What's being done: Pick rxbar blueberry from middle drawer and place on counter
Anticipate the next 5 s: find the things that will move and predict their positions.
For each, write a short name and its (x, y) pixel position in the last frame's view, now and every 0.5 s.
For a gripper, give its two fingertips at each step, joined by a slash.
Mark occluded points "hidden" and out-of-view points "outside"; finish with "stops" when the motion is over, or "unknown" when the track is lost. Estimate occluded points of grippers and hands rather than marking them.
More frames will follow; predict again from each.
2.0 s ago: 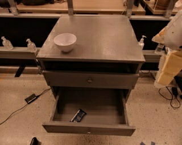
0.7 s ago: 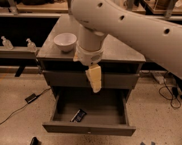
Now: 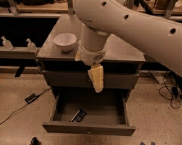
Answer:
robot gripper with yellow fingers: (98, 91)/(76, 60) (99, 94)/(74, 70) (101, 98)/(74, 83) (101, 103)/(73, 93) (100, 105)/(72, 96) (98, 107)/(70, 99) (93, 111)/(67, 103) (91, 112)/(66, 106) (89, 114)/(65, 109) (88, 118)/(67, 114) (86, 120)/(68, 115)

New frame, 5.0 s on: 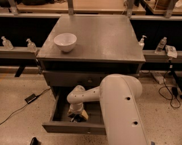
dark blue rxbar blueberry bar: (78, 116) (78, 116) (77, 116) (81, 113) (85, 111) (91, 109) (99, 106) (109, 104) (113, 104) (112, 90) (115, 71)
robot gripper with yellow fingers: (86, 120)/(68, 115) (82, 118)/(72, 114) (81, 117)/(74, 114) (86, 113)/(78, 109) (90, 112)/(83, 107) (95, 111)/(88, 105) (103, 107)/(96, 101) (113, 106)/(106, 99) (116, 105)/(109, 99) (116, 92)/(108, 86) (118, 74)/(111, 67)

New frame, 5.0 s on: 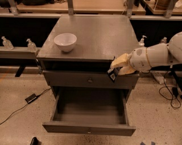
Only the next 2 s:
dark blue rxbar blueberry bar: (115, 71) (118, 52) (117, 42) (113, 35) (109, 29)
robot gripper with yellow fingers: (118, 74)/(111, 67) (123, 56)/(116, 47) (121, 45)/(114, 36) (117, 39)/(110, 30) (112, 32)/(106, 23)

